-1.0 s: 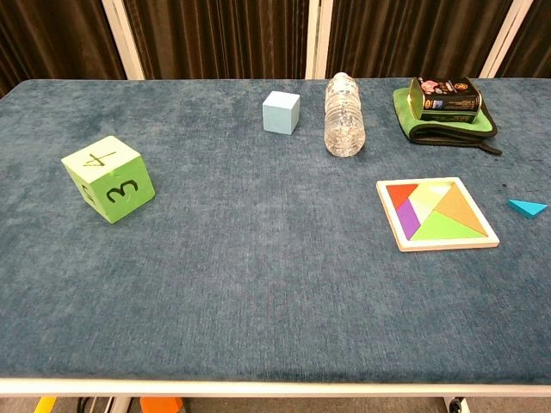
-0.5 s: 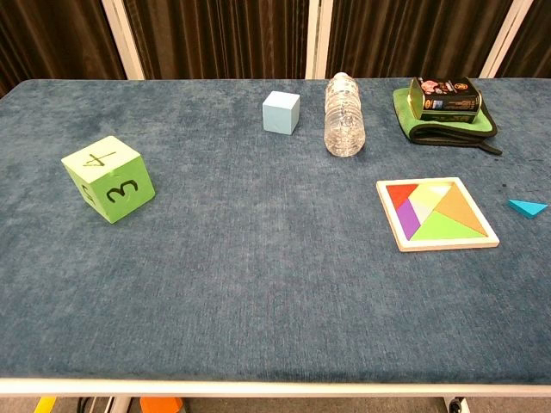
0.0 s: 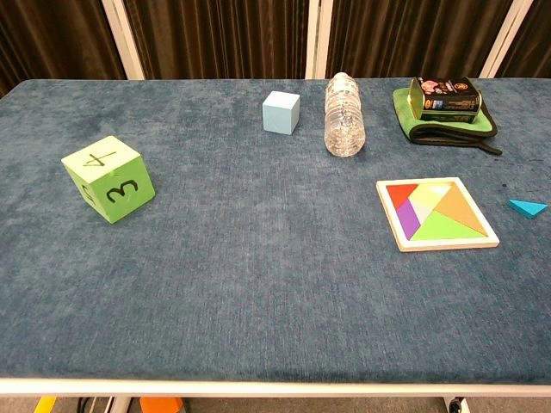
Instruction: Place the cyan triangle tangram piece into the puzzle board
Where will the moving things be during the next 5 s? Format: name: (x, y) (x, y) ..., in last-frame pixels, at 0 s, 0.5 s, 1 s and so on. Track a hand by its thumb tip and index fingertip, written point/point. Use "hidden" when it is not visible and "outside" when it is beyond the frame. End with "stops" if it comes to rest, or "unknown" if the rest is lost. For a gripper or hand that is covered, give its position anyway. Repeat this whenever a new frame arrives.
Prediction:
cyan triangle tangram piece: (529, 207) (529, 207) (529, 207) (529, 207) (529, 207) (527, 206) (528, 195) (494, 167) (464, 180) (451, 180) (447, 181)
right robot hand: outside outside (548, 225)/(530, 176) (534, 221)/(519, 185) (529, 221)/(517, 194) (529, 219)/(519, 199) (531, 207)/(521, 188) (497, 179)/(488, 160) (467, 191)/(459, 173) (455, 191)/(447, 174) (450, 192)/(443, 175)

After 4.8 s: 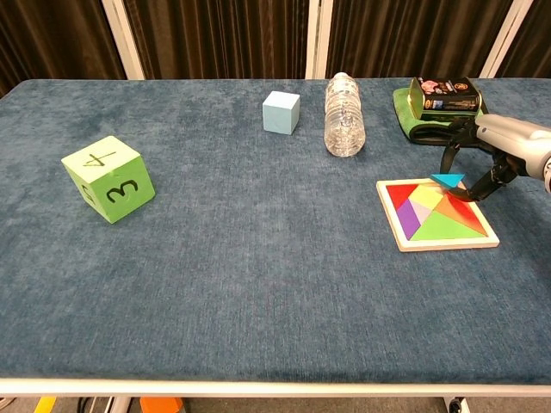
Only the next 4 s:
cyan triangle tangram piece: (448, 180) (446, 182) (442, 183) (439, 183) stops
right robot hand: (451, 191)/(443, 174) (449, 194)/(442, 176) (446, 194)/(439, 176) (443, 194)/(436, 177) (440, 194)/(434, 177) (440, 194)/(433, 176) (440, 191)/(430, 169) (439, 181)/(426, 156) outside

